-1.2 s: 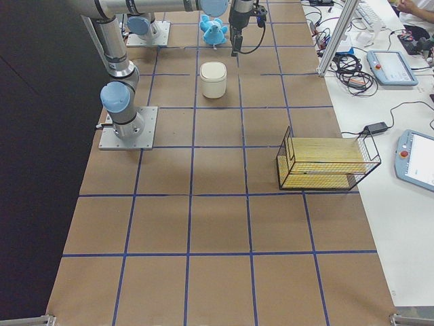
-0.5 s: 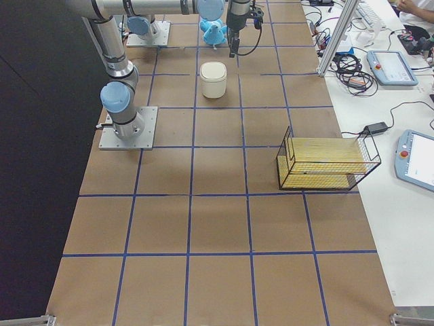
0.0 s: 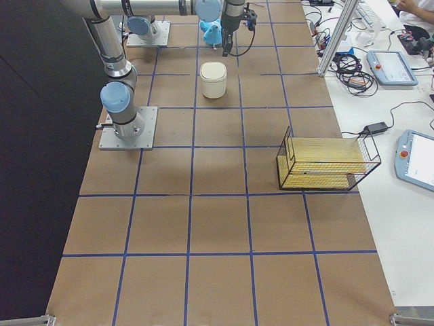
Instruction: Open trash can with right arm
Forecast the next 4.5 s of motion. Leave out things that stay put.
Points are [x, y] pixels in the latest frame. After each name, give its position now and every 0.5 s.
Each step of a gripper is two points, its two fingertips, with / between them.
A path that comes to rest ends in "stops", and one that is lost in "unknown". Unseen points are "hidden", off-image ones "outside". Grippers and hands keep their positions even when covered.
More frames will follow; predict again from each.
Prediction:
black robot gripper: [224, 56]/[227, 55] [220, 61]/[222, 60] [216, 65]/[218, 64] [214, 69]/[216, 68] [213, 71]/[215, 70] [213, 71]/[215, 70] [213, 71]/[215, 71] [216, 70]/[218, 69] [224, 65]/[226, 64] [233, 60]/[235, 59]

